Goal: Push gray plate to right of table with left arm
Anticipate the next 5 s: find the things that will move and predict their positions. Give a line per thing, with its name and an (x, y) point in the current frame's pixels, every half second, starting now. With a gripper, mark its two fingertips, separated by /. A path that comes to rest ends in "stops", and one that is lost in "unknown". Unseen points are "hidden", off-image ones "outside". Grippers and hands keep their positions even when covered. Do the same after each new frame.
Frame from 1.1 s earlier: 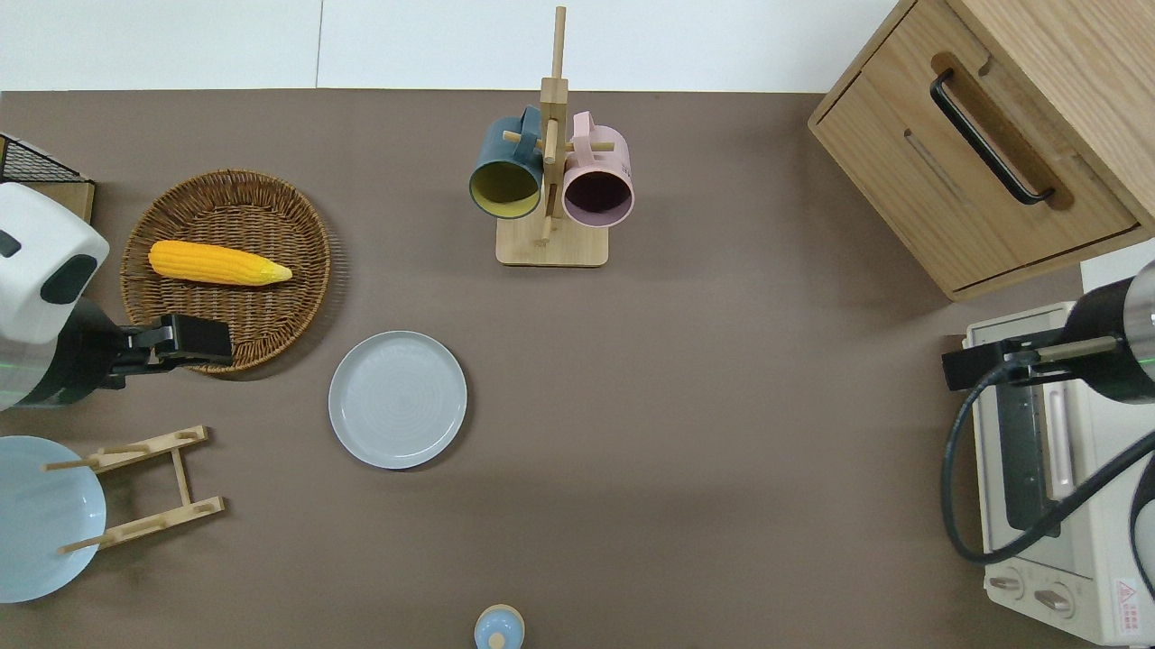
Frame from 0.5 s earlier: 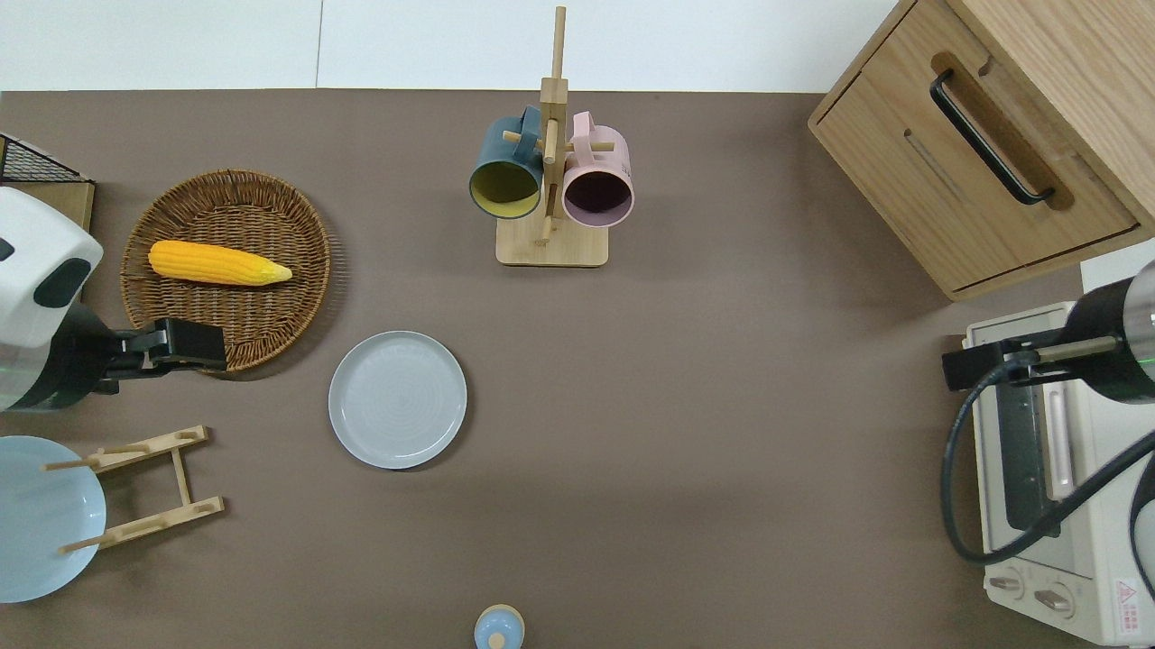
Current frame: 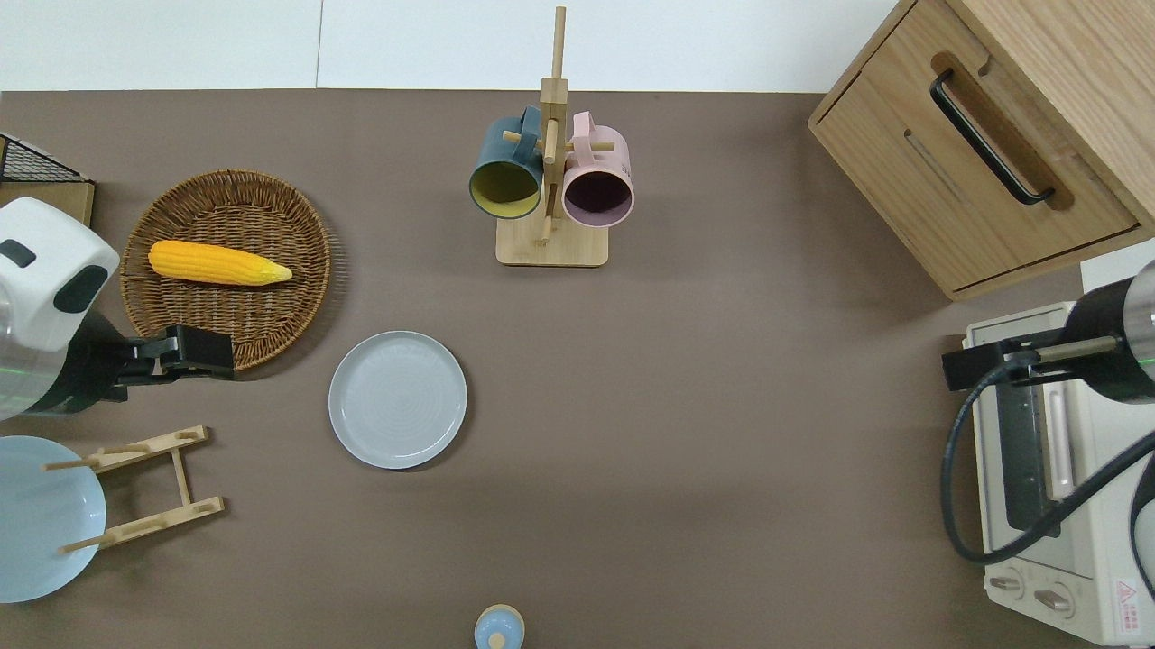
gray plate: (397, 398) (397, 398) (397, 398) (397, 398) (397, 398) (397, 398) (402, 405) (411, 416) (436, 415) (509, 420) (560, 427)
robot's left gripper: (228, 369)/(129, 390) (270, 382)/(184, 401) (310, 389)/(233, 406) (339, 409)/(270, 424) (365, 418)/(303, 432) (369, 427)/(330, 435) (351, 429)/(346, 430) (350, 429)/(347, 430) (373, 431)/(370, 432) (453, 441)/(450, 442) (516, 451)/(513, 452)

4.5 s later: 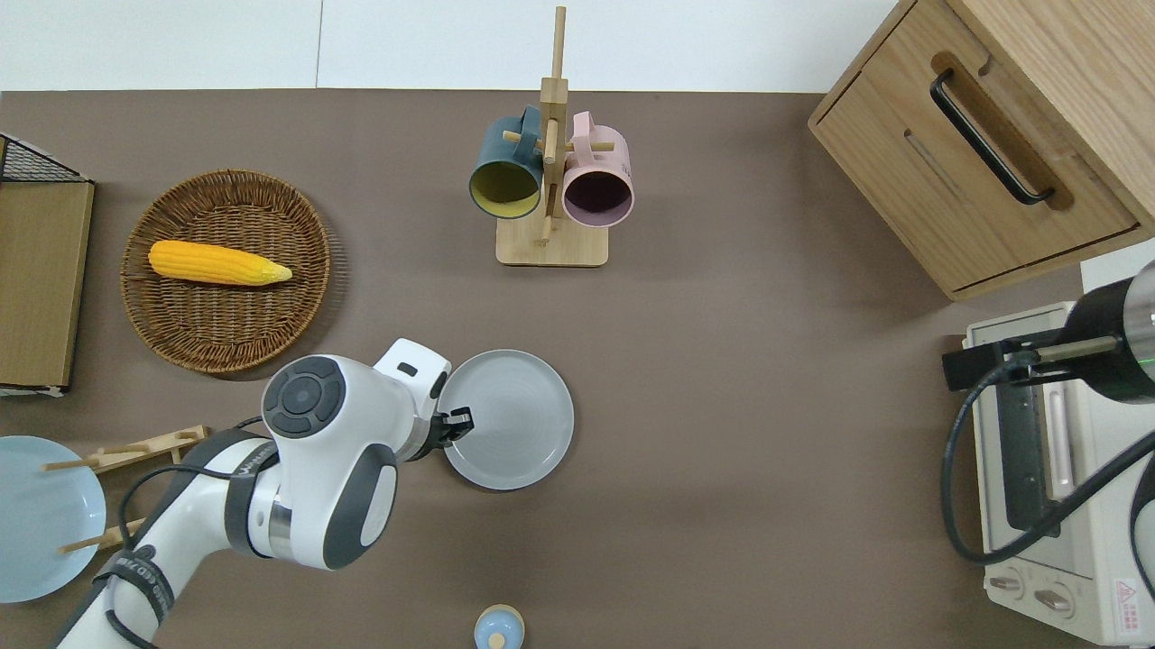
gray plate: (505, 420) (557, 426) (608, 433) (644, 438) (671, 434) (706, 438) stops
robot's left gripper: (446, 439)/(443, 440) (512, 450)/(510, 451) (550, 461)/(547, 462) (588, 467)/(586, 469) (616, 464)/(614, 465) (652, 471)/(649, 472) (670, 479)/(637, 497) (645, 486)/(583, 512) (510, 445)/(441, 465) (408, 426)/(333, 446) (317, 401)/(231, 419)

